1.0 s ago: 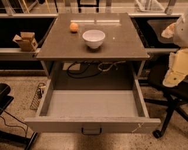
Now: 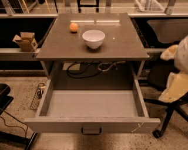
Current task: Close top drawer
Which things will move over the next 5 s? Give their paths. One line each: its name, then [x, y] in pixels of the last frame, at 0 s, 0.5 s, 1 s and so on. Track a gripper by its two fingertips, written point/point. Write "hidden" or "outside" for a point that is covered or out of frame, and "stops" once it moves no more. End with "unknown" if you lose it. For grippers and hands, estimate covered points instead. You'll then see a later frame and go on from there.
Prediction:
gray drawer with black handle: [93, 97] [93, 97] [93, 97] [93, 97] [93, 96] [93, 95] [93, 94] [93, 93] [93, 91] [93, 88] [93, 86]
robot gripper with yellow fingers: [161, 57]/[159, 99] [155, 97]/[154, 114] [149, 134]/[149, 138] [145, 143]/[145, 146] [139, 142]/[138, 146] [131, 136]/[131, 140] [127, 132]/[127, 136] [124, 128]/[124, 132] [122, 123]/[121, 126] [120, 118]/[120, 121] [120, 112]/[119, 115]

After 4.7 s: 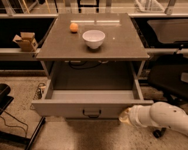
gray drawer with black handle: [93, 87] [93, 85] [93, 82] [93, 79] [93, 77] [93, 75] [93, 75] stops
robot gripper with yellow fingers: [120, 116]/[119, 119] [120, 110]/[119, 113] [120, 104]/[119, 107] [120, 99]/[120, 101] [120, 93]/[120, 95] [121, 88]/[120, 92] [122, 85]/[119, 96] [124, 80]/[119, 102] [126, 77]/[119, 103] [124, 81]/[118, 99] [122, 88]/[120, 94]

